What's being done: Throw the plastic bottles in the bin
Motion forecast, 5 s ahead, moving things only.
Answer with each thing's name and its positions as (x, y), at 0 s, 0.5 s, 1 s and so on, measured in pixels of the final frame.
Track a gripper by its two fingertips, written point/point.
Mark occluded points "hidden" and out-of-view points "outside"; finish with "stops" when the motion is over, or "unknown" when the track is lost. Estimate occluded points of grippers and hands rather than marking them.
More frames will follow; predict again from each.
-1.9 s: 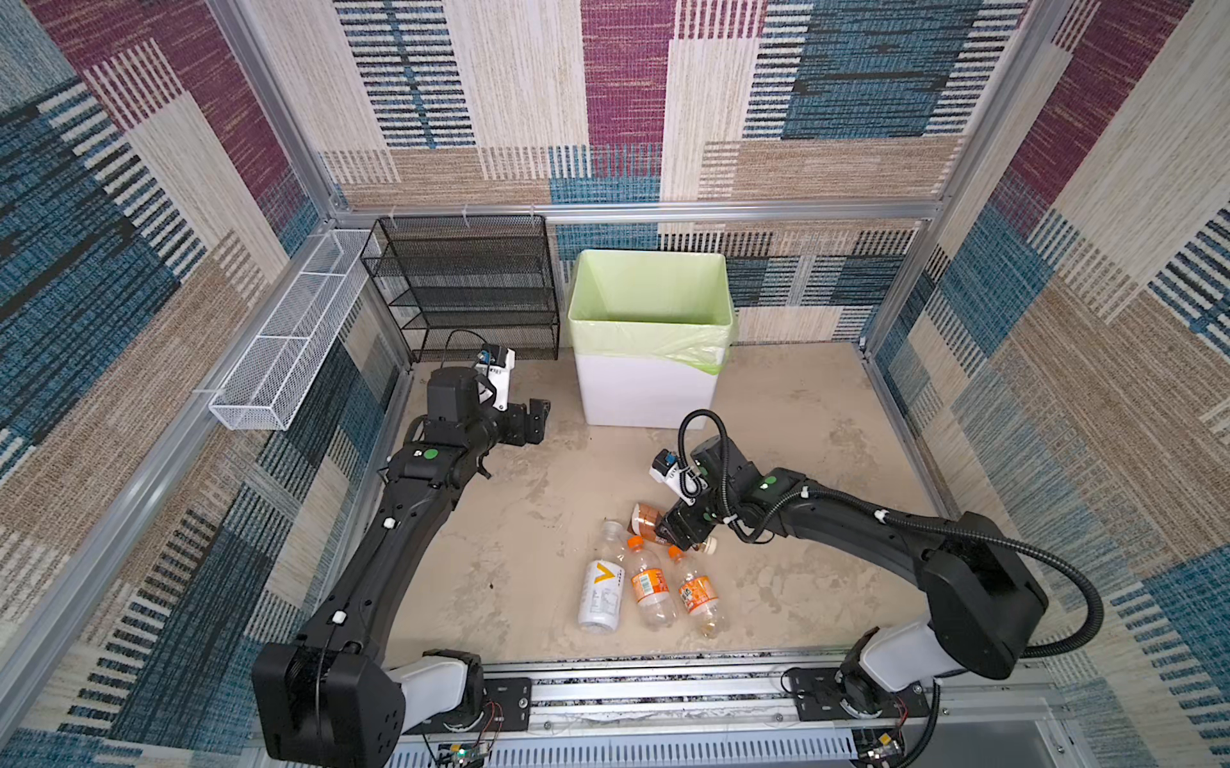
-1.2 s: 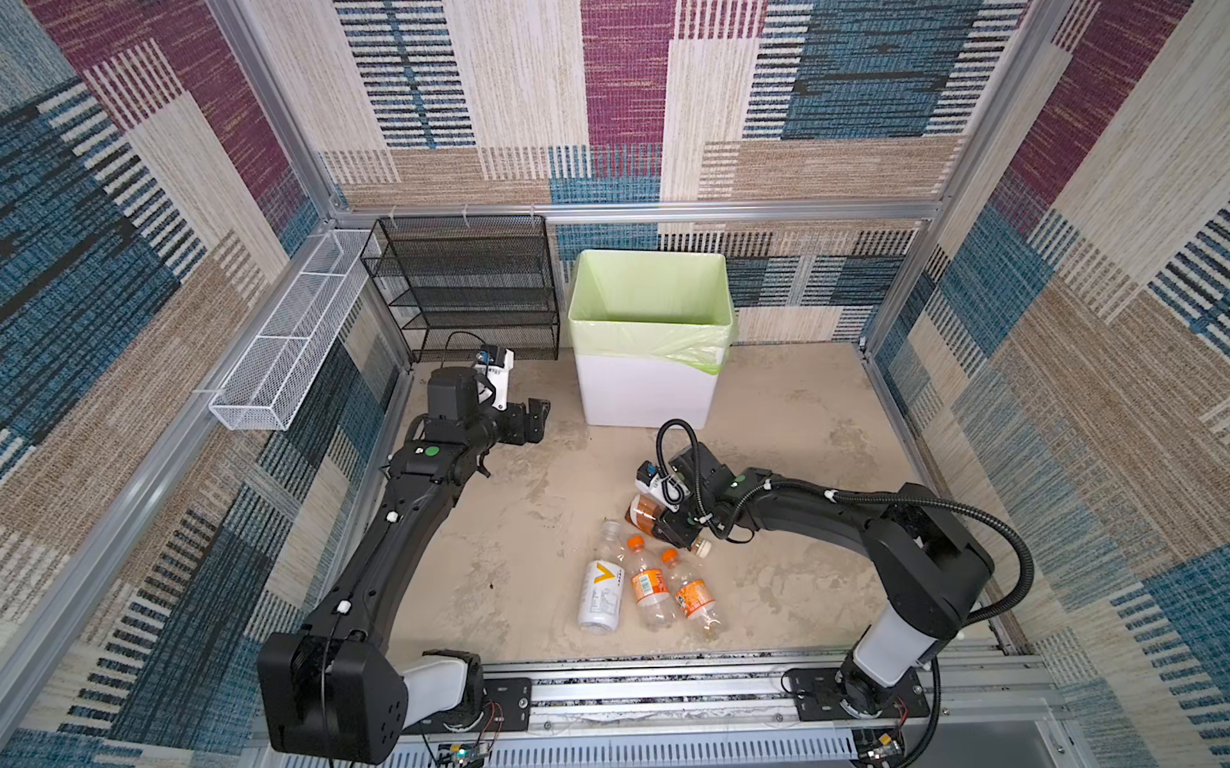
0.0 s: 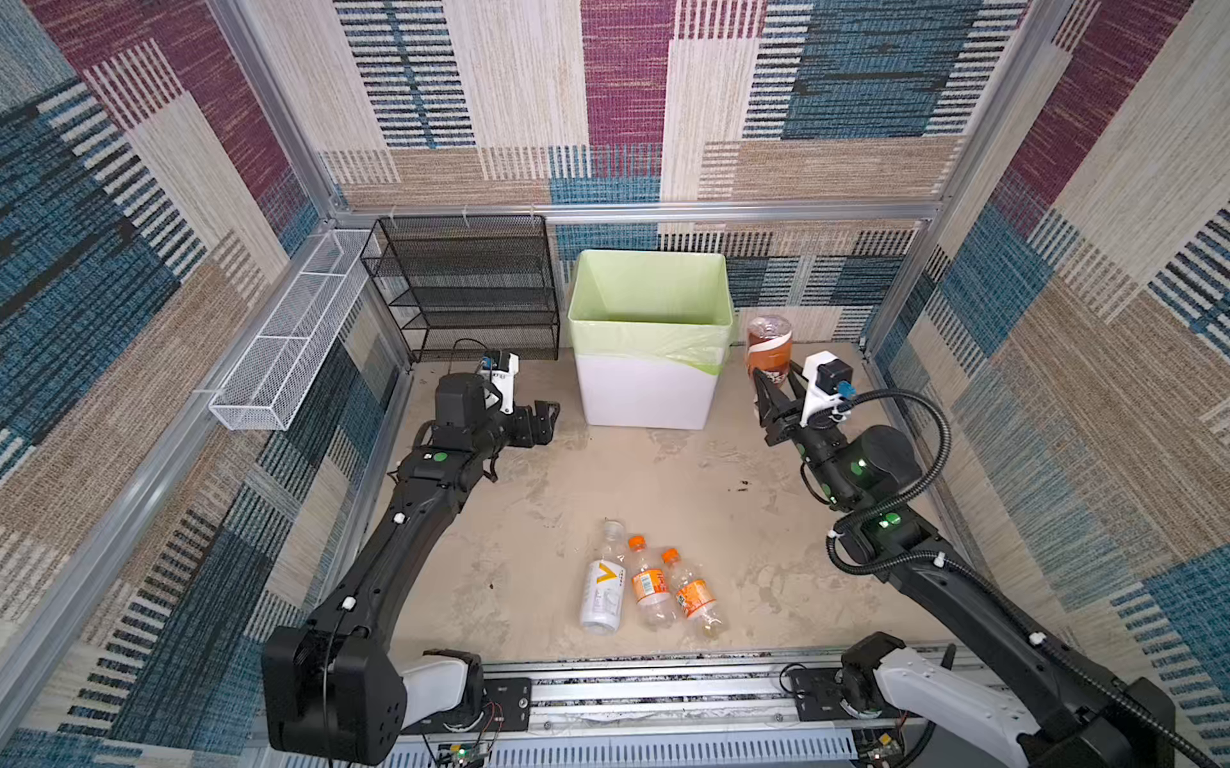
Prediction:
brown-labelled bottle: (769, 357) (828, 250) (655, 267) (607, 319) (607, 319) (607, 319) (607, 319) (607, 319) (607, 319) (607, 319) hidden
clear bottle with white and yellow label: (603, 578) (603, 578) (603, 578) (603, 578) (603, 578) (600, 579) (593, 559) (576, 455) (571, 334) (611, 208) (642, 319)
left gripper: (559, 405)/(550, 442) (578, 430)/(567, 467) (602, 474)/(587, 510) (614, 516)/(601, 556) (618, 539)/(610, 580) (617, 554)/(600, 588) (612, 549)/(582, 571) (598, 462)/(562, 470) (595, 354)/(554, 353) (633, 210)/(596, 225) (627, 268)/(617, 316)
right gripper: (757, 374)/(792, 371) (801, 269)/(848, 271) (727, 251)/(743, 283) (771, 323)/(772, 367) (791, 359)/(791, 402) (788, 366)/(788, 408) (785, 372)/(785, 412) (777, 389)/(779, 427) (771, 402)/(775, 439) (770, 400)/(775, 437) (754, 423)/(762, 458)

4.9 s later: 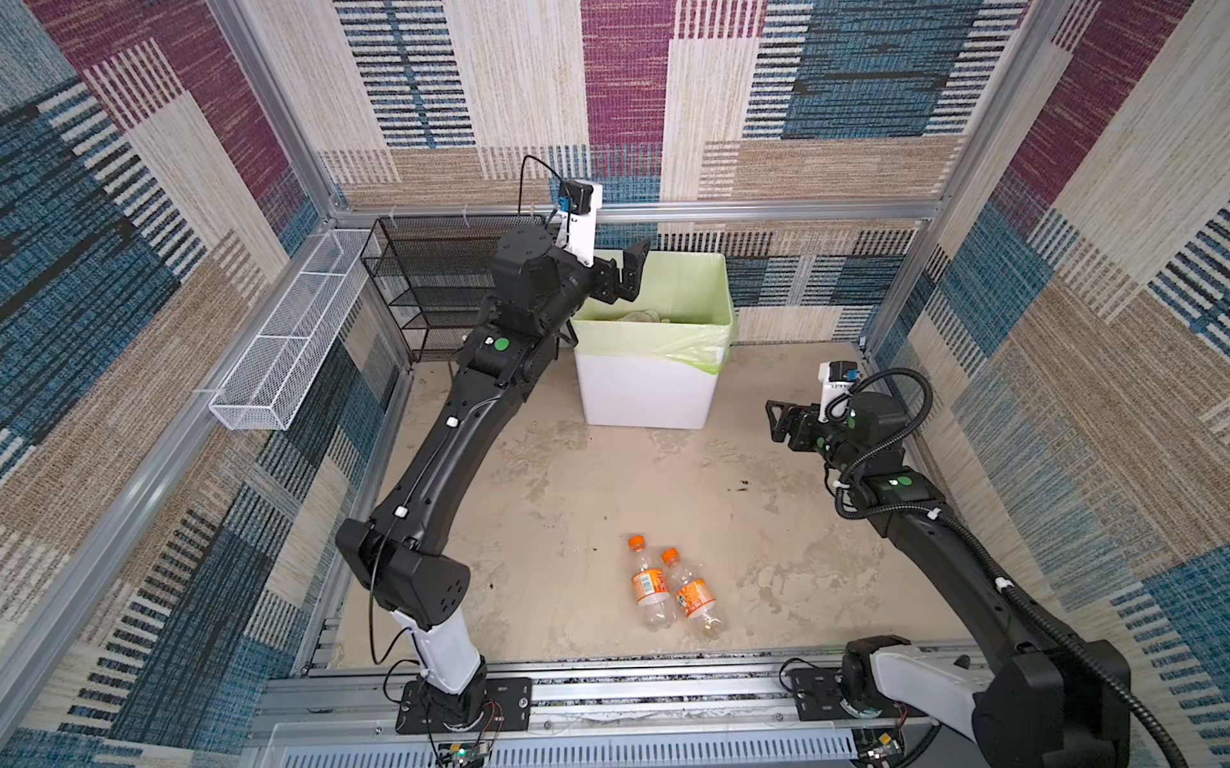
orange-capped bottle: (694, 593) (694, 593) (700, 571) (705, 548) (711, 526) (747, 411) (802, 313) (730, 258) (695, 307) hidden hidden
orange-capped bottle: (650, 584) (650, 584) (652, 582) (655, 581) (657, 580) (668, 577) (685, 573) (702, 566) (718, 560) (723, 555) (723, 544)
left gripper: (646, 246)/(634, 296) (552, 359)/(548, 397) (549, 367)/(544, 405) (546, 376)/(540, 413) (544, 384)/(536, 420) (562, 395)/(554, 432) (603, 439)/(594, 478) (673, 483)/(662, 523) (730, 499)/(718, 538) (757, 536)/(744, 570) (756, 536)/(745, 568)
right gripper: (769, 403)/(775, 440) (694, 501)/(713, 530) (696, 509)/(714, 538) (699, 518)/(716, 547) (701, 526)/(717, 555) (734, 417)/(754, 448) (782, 324)/(822, 334) (718, 247)/(738, 288) (757, 260)/(761, 315) (816, 313)/(811, 362) (833, 341)/(826, 387)

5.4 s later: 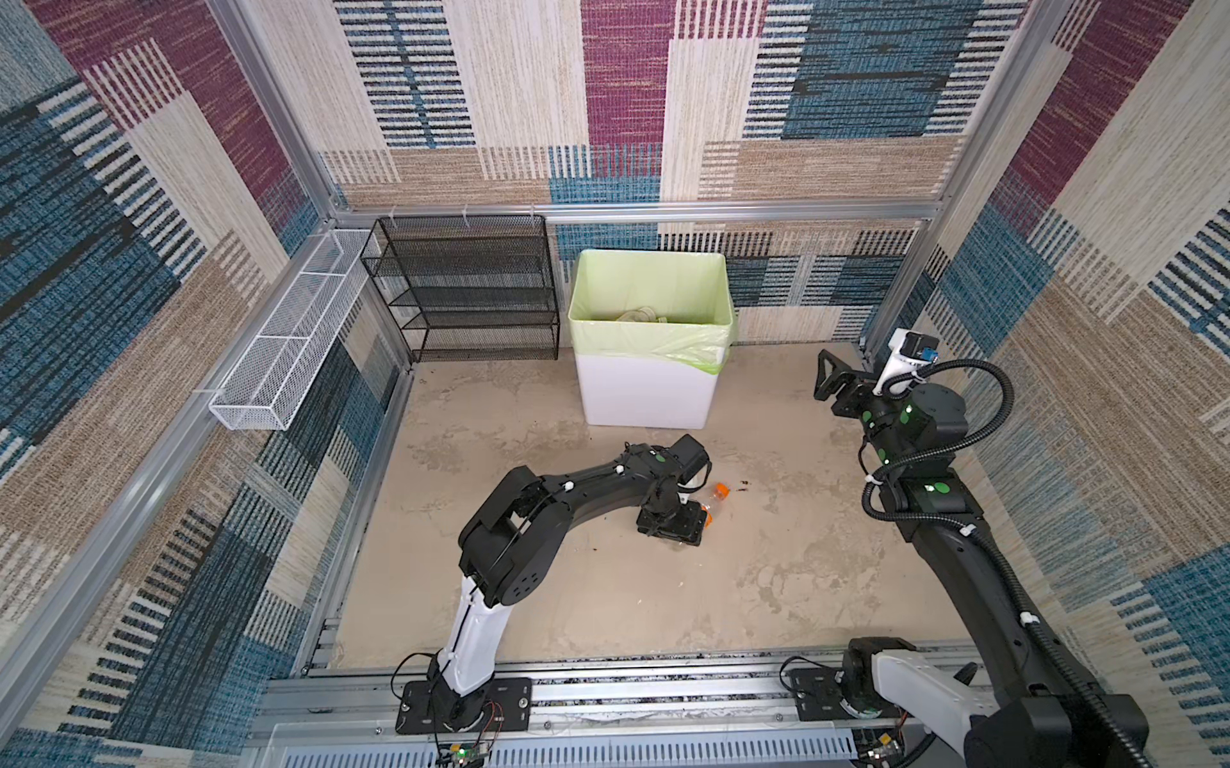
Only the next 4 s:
orange-capped bottle: (692, 518) (688, 515) (680, 493) (636, 438) (588, 313) hidden hidden hidden hidden
left gripper: (703, 515)/(690, 543) (715, 503)/(696, 530) (698, 492)/(679, 519) (654, 449)/(625, 459) (616, 323)/(575, 330) (600, 282)/(571, 308) (588, 324)/(584, 372) (513, 467)/(517, 501) (513, 478)/(444, 488)
right gripper: (823, 353)/(817, 397) (811, 369)/(809, 409) (799, 384)/(801, 421) (775, 404)/(780, 438) (761, 412)/(766, 445) (756, 414)/(761, 449) (750, 420)/(755, 455) (788, 445)/(778, 482) (823, 453)/(803, 488)

